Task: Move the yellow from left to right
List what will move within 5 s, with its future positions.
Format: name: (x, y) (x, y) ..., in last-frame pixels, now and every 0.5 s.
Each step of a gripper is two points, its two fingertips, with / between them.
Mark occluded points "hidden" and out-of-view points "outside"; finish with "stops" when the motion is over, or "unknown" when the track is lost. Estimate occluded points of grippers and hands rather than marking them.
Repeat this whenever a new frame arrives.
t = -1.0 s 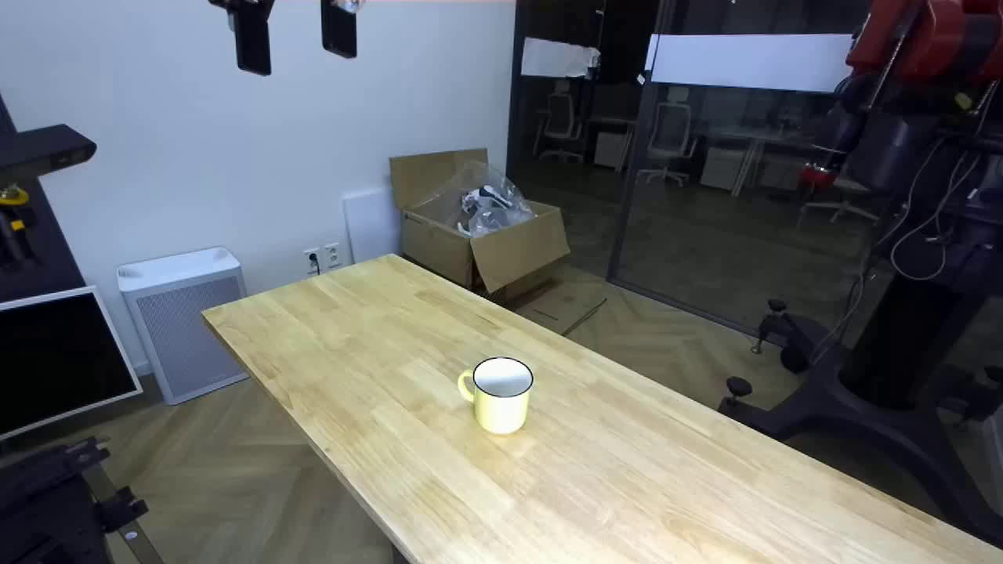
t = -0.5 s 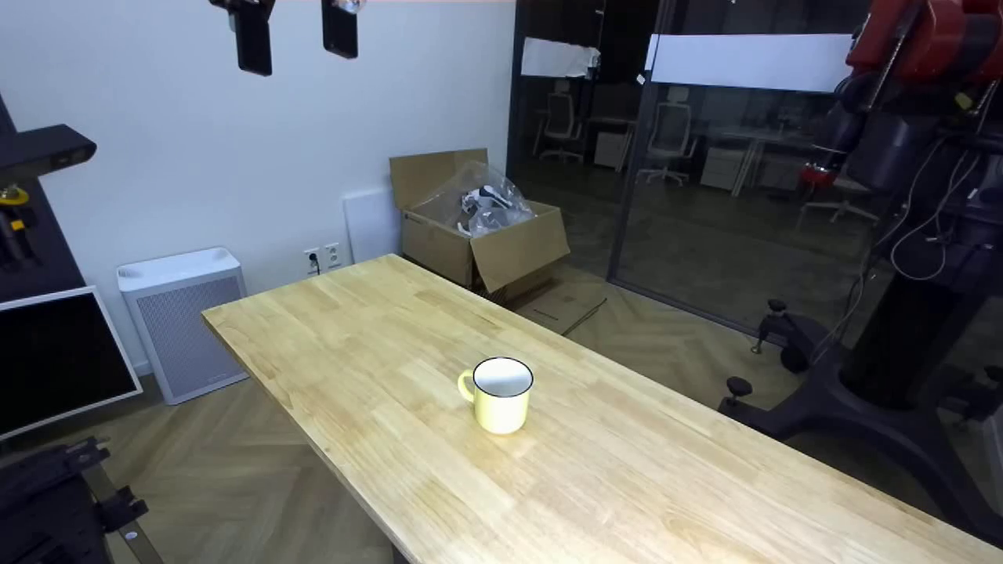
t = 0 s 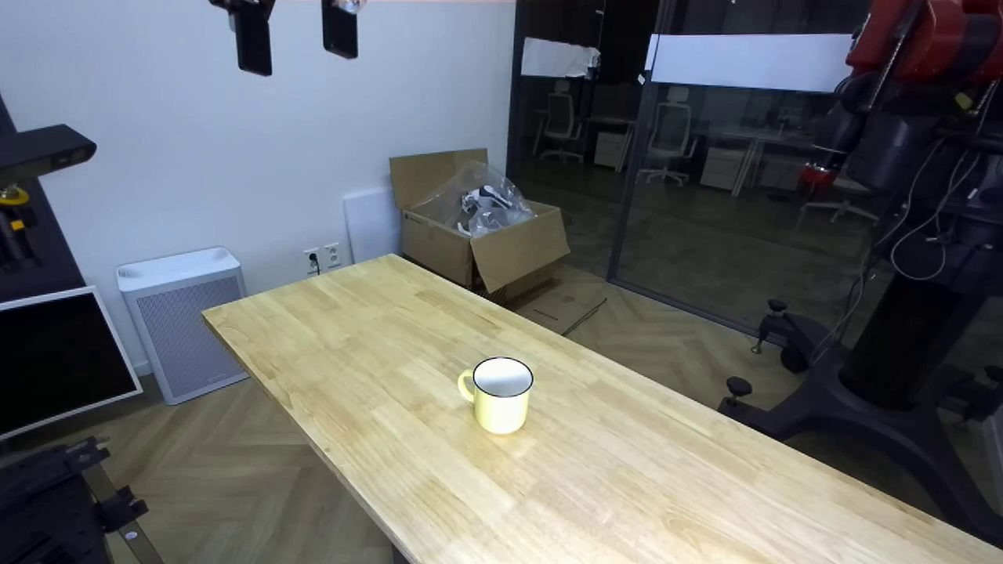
gripper: (341, 53)/(262, 70) (443, 87)/(362, 104) (546, 181)/(465, 185) (539, 243)/(475, 229) (546, 270)/(486, 256) (526, 297)/(471, 278) (522, 346)/(472, 327) (520, 360)/(472, 343) (512, 369)/(465, 352) (505, 383)/(464, 368) (497, 377)/(479, 371)

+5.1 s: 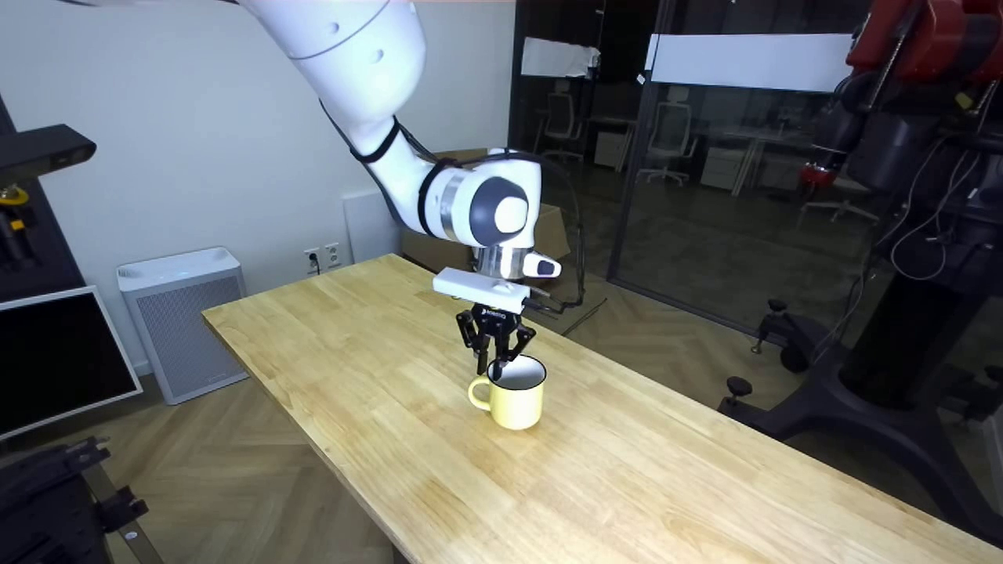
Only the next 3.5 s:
yellow enamel mug: (514, 392) (515, 390) (511, 390) (511, 390) (501, 396) (454, 425) (439, 440) (439, 439)
gripper: (497, 378)/(482, 372) (497, 375)/(492, 374) (493, 374)/(487, 373) (493, 374)/(487, 373) (486, 379)/(481, 377) (433, 408)/(428, 406) (425, 432)/(410, 422) (430, 426)/(397, 405)

